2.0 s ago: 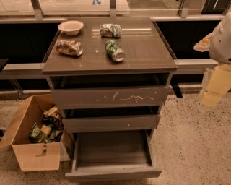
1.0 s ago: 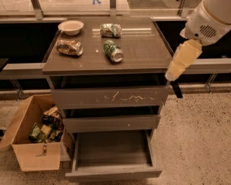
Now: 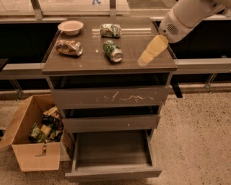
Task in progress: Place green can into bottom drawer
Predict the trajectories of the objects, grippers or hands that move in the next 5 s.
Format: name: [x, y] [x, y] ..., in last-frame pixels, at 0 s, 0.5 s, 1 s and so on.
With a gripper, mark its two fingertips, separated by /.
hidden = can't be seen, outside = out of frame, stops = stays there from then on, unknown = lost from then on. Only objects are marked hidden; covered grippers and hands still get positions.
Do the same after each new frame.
green can: [113, 51] [113, 51] [113, 51] [113, 51] [113, 51] [111, 51] [108, 50] [111, 44] [113, 43] [112, 49] [112, 72]
robot gripper: [141, 64]/[160, 28] [125, 63]/[143, 34] [114, 62]/[132, 35] [108, 60]/[124, 35] [102, 60]/[117, 36] [103, 63]/[115, 42] [104, 61]/[112, 47] [109, 56]/[117, 41] [112, 56]/[120, 40] [113, 62]/[121, 47] [116, 85]/[122, 70]

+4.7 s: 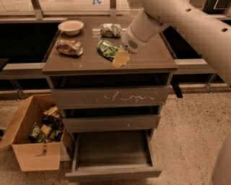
green can: [112, 52] [112, 82] [112, 95] [112, 103] [112, 114] [111, 124] [111, 130] [112, 135] [114, 142] [114, 143] [113, 145]
robot gripper: [114, 66]/[122, 51] [117, 95]/[122, 79] [118, 108]/[123, 92] [118, 115]/[122, 100] [117, 126]/[121, 112] [116, 135]/[120, 122] [116, 140]/[120, 128] [117, 145]/[122, 133] [119, 152]/[123, 140] [119, 153]/[123, 142] [117, 155]/[121, 142]

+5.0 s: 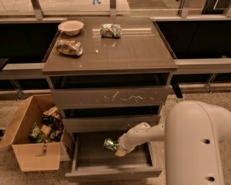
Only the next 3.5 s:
green can: [113, 145] [112, 147] [112, 148] [112, 148] [113, 149] stops

